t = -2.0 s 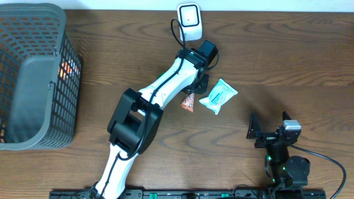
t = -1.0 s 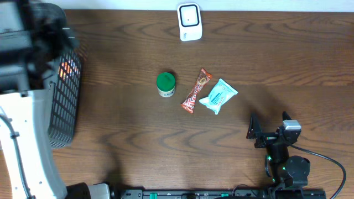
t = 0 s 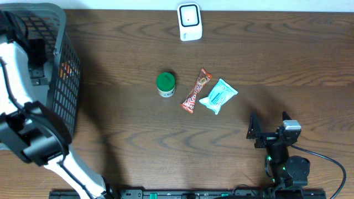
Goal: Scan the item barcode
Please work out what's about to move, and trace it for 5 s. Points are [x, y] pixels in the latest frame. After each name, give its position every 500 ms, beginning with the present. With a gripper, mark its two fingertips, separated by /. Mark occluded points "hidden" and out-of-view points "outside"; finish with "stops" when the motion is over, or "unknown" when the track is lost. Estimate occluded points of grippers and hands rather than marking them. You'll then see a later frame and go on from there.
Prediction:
small orange packet: [67, 69] hidden hidden hidden hidden [149, 44] [213, 75] [230, 98] [232, 106] [226, 106] [220, 100]
red candy bar: [197, 90] [197, 90] [197, 90] [197, 90] [197, 90] [197, 90] [197, 90] [197, 90] [197, 90] [195, 89] [184, 86]
light teal wipes pack: [219, 96] [219, 96] [219, 96] [219, 96] [219, 96] [219, 96] [219, 96] [219, 96] [219, 96] [215, 93] [201, 83]
robot's left gripper: [44, 82]/[43, 56] [61, 81]/[60, 57] [67, 84]/[67, 63] [64, 80]/[65, 75] [10, 62]/[9, 54] [142, 40]/[147, 35] [209, 74]/[215, 72] [228, 95]/[234, 94] [230, 105]/[236, 105] [223, 104]/[228, 104] [201, 86]/[206, 85]

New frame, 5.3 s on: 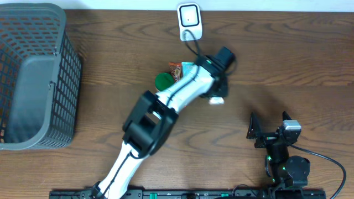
robot's left gripper: [210, 93]/[224, 93] [206, 94]/[229, 96] [215, 91]/[223, 92] [219, 90]/[220, 90] [220, 92]/[221, 92] [218, 96]/[219, 96] [215, 88]/[218, 88] [206, 87]/[209, 88] [209, 99]/[212, 99] [206, 99]/[209, 99] [202, 97]/[203, 97]

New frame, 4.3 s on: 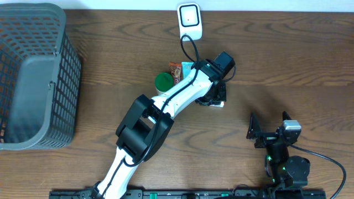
small orange packet: [217, 97] [218, 97] [220, 97] [227, 95] stops
robot's left gripper: [212, 102]/[216, 102] [200, 93]/[201, 93] [213, 103]/[214, 103] [225, 102]/[226, 101] [207, 67]/[210, 67] outside [5, 46]/[17, 41] [4, 85]/[22, 77] [3, 91]/[36, 78] outside/[40, 75] [3, 93]/[44, 76]
robot's right gripper: [252, 113]/[281, 112] [252, 113]/[281, 112] [252, 113]/[281, 112] [253, 113]/[281, 112] [253, 113]/[281, 112] [253, 113]/[281, 112] [248, 114]/[275, 113] [241, 112]/[265, 113] [217, 95]/[240, 98] [215, 97]/[234, 105] [223, 76]/[250, 84]

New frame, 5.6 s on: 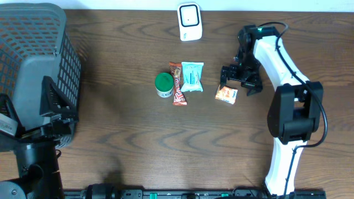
small orange packet: [226, 94] [226, 94] [226, 94] [226, 94] hidden hidden hidden hidden hidden hidden [224, 118]
robot's left gripper: [6, 94]/[47, 78] [8, 95]/[48, 78] [10, 96]/[50, 79] [10, 96]/[50, 79] [11, 96]/[51, 80] [12, 97]/[51, 80] [12, 97]/[52, 81] [14, 98]/[53, 81] [14, 98]/[54, 82] [16, 100]/[55, 83] [25, 106]/[62, 89]
robot's right gripper: [221, 88]/[246, 94] [213, 90]/[239, 93] [211, 95]/[239, 97] [216, 94]/[250, 98] [215, 96]/[243, 101] [214, 94]/[240, 96] [212, 98]/[237, 100] [217, 95]/[237, 98] [219, 96]/[235, 99] [219, 114]/[234, 117] [213, 123]/[230, 125]

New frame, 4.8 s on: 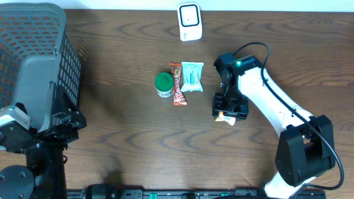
small orange packet: [226, 117] [221, 121] hidden [197, 17] hidden hidden [201, 48] hidden hidden [220, 92] hidden
robot's left gripper: [23, 104]/[61, 87] [40, 122]/[76, 106] [47, 138]/[81, 121] stops
robot's right gripper: [216, 119]/[233, 121] [210, 123]/[227, 125] [202, 68]/[218, 69] [189, 21]/[208, 18] [186, 18]/[200, 16] [183, 35]/[207, 30] [194, 36]/[218, 35] [195, 46]/[215, 48] [211, 63]/[226, 64] [209, 88]/[235, 89] [206, 90]/[232, 91]

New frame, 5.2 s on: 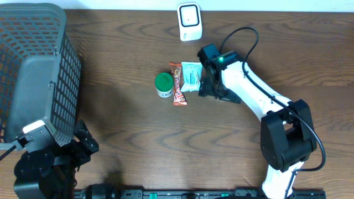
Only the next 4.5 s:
small orange packet: hidden hidden [217, 90] [215, 91] [215, 91] [215, 91] [215, 91] [218, 87] [210, 79] [196, 75]
robot's right gripper: [208, 93]/[234, 99] [229, 76]/[232, 77] [228, 86]/[228, 86] [224, 101]/[224, 101] [214, 89]/[237, 80] [211, 98]/[225, 80] [210, 100]/[218, 79] [214, 91]/[218, 82] [206, 74]/[214, 68] [183, 86]/[192, 84]

